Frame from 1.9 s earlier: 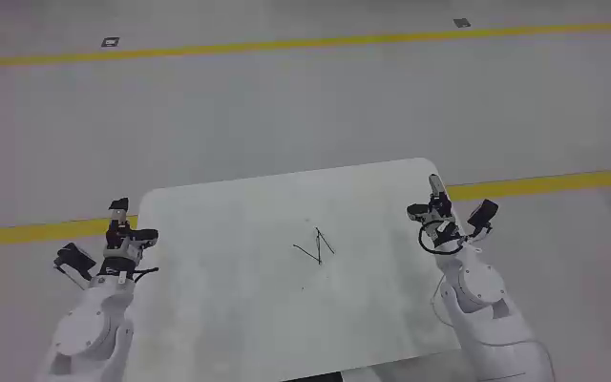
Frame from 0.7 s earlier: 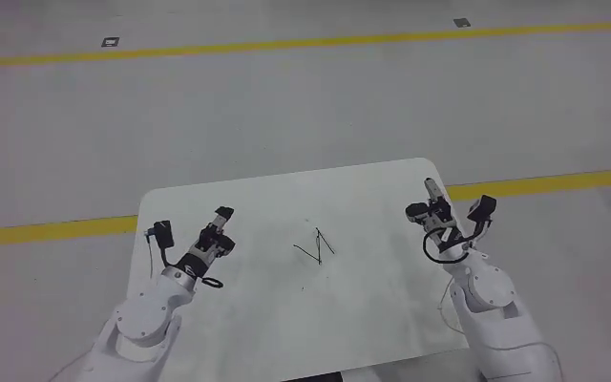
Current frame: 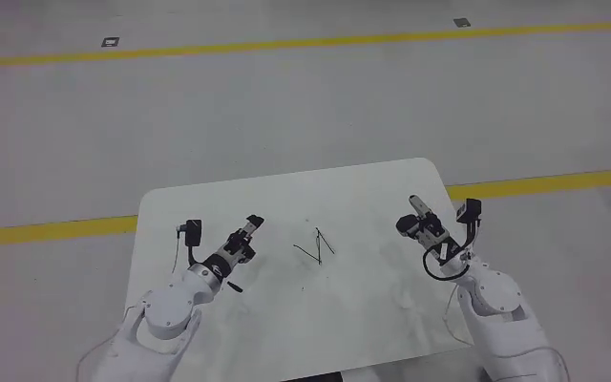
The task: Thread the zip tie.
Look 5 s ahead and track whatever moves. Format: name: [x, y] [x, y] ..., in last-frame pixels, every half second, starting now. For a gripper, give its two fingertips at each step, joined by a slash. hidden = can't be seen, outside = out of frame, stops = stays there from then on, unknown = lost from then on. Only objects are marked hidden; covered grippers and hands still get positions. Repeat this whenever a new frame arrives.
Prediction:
robot's left gripper: [250, 246]/[260, 215] [287, 255]/[306, 226] [302, 257]/[326, 230] [312, 253]/[343, 231] [306, 238]/[349, 236] [300, 238]/[344, 239] [311, 237]/[354, 239] [311, 239]/[346, 242] [318, 243]/[334, 246] [324, 247]/[331, 248] [326, 247]/[327, 247]

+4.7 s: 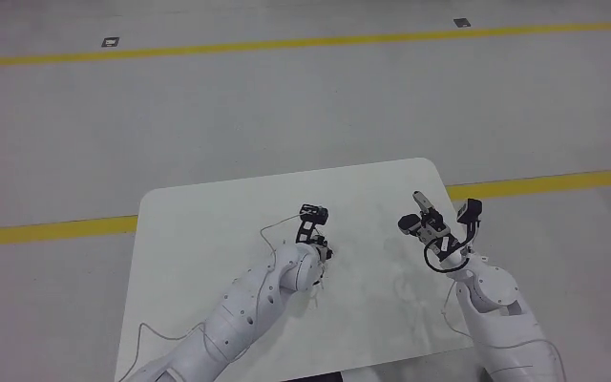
black zip tie: hidden hidden hidden hidden hidden hidden hidden [329, 244] [328, 249] [329, 254] [331, 258]
robot's left gripper: [326, 247]/[328, 248] [323, 245]/[328, 247] [320, 246]/[329, 248] [321, 248]/[327, 250] [325, 249]/[326, 249] [329, 246]/[330, 246] [324, 231]/[324, 231] [333, 233]/[334, 233] [332, 242]/[332, 242] [334, 248]/[335, 248] [336, 248]/[336, 248]
robot's right gripper: [416, 192]/[402, 220] [416, 192]/[402, 220] [416, 192]/[402, 220] [417, 192]/[402, 220] [417, 192]/[402, 220] [416, 192]/[402, 220] [417, 192]/[402, 220] [416, 192]/[401, 220] [381, 216]/[370, 232] [363, 218]/[355, 236] [346, 226]/[345, 240]

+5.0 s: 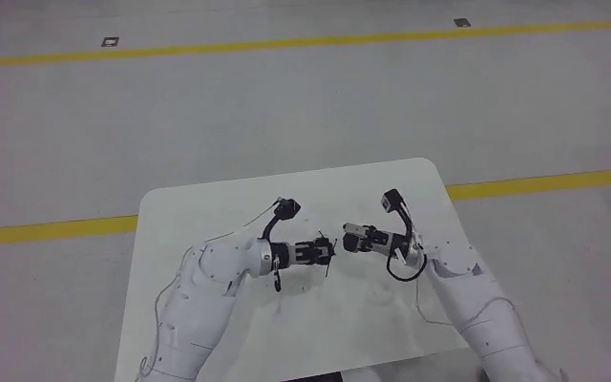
black zip tie: [331, 258] [328, 260] [329, 262] [330, 262] [330, 263] [332, 248] [333, 234] [334, 221] [333, 218] [328, 220] [325, 221]
robot's left gripper: [336, 248]/[336, 248] [333, 250]/[333, 250] [335, 253]/[335, 253] [335, 254]/[336, 254] [335, 254]/[335, 254] [322, 249]/[340, 242] [313, 238]/[330, 225] [320, 226]/[321, 210] [326, 226]/[326, 208] [326, 222]/[326, 205] [329, 217]/[331, 208]
robot's right gripper: [346, 226]/[345, 240] [337, 230]/[337, 238] [334, 238]/[334, 240] [332, 240]/[333, 242] [333, 241]/[333, 241] [340, 228]/[340, 228] [347, 214]/[347, 214] [349, 203]/[349, 204] [347, 202]/[347, 203] [341, 206]/[341, 206] [341, 206]/[341, 206]

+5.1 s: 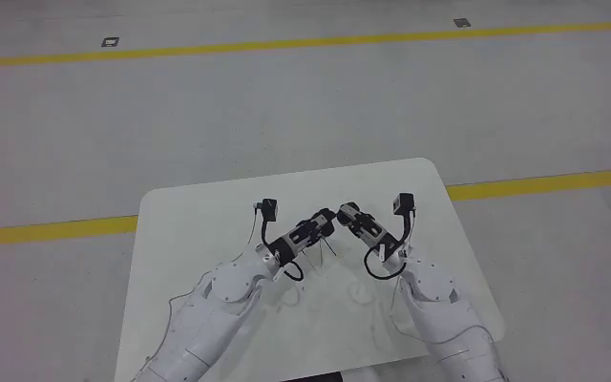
black zip tie: [325, 222] [324, 223] [322, 225] [322, 225] [322, 225] [320, 225] [314, 223] [309, 222] [280, 225] [271, 228] [269, 228]
robot's left gripper: [330, 217]/[331, 209] [330, 215]/[331, 214] [331, 217]/[331, 215] [330, 218]/[331, 213] [331, 216]/[331, 213] [331, 214]/[331, 213] [329, 212]/[329, 212] [330, 214]/[330, 214] [287, 211]/[287, 211] [281, 213]/[281, 213] [275, 214]/[275, 214]
robot's right gripper: [341, 206]/[341, 206] [339, 207]/[339, 207] [337, 210]/[337, 210] [336, 212]/[336, 212] [336, 211]/[336, 211] [334, 212]/[334, 212] [349, 203]/[348, 211] [357, 208]/[353, 227] [331, 221]/[342, 232] [320, 229]/[339, 235] [305, 243]/[343, 238]

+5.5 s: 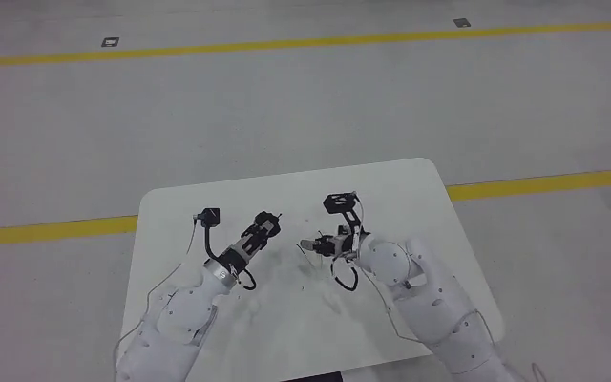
robot's right gripper: [300, 244]/[342, 236] [300, 251]/[347, 236] [295, 254]/[340, 238] [288, 257]/[332, 242] [301, 255]/[328, 247] [303, 253]/[328, 246] [308, 253]/[332, 248] [309, 251]/[332, 246] [312, 254]/[334, 249] [310, 255]/[331, 250] [316, 257]/[332, 254]

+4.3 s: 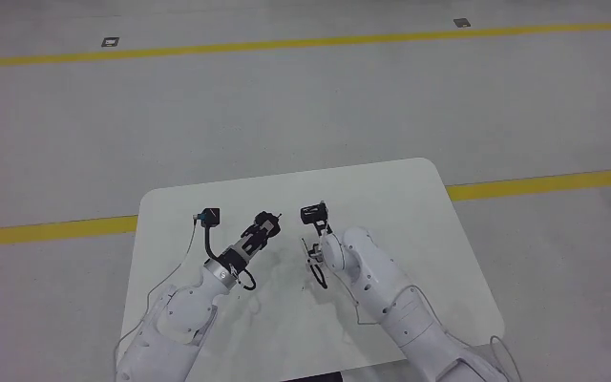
black zip tie: hidden hidden hidden hidden hidden hidden [319, 230] [325, 225] [332, 218] [339, 212] [343, 207]
robot's right gripper: [310, 254]/[331, 249] [313, 256]/[331, 252] [316, 257]/[331, 254] [323, 256]/[325, 255] [323, 249]/[324, 249] [322, 243]/[323, 243] [318, 235]/[319, 235] [316, 224]/[316, 224] [319, 222]/[319, 222] [340, 211]/[340, 211] [341, 208]/[341, 208]

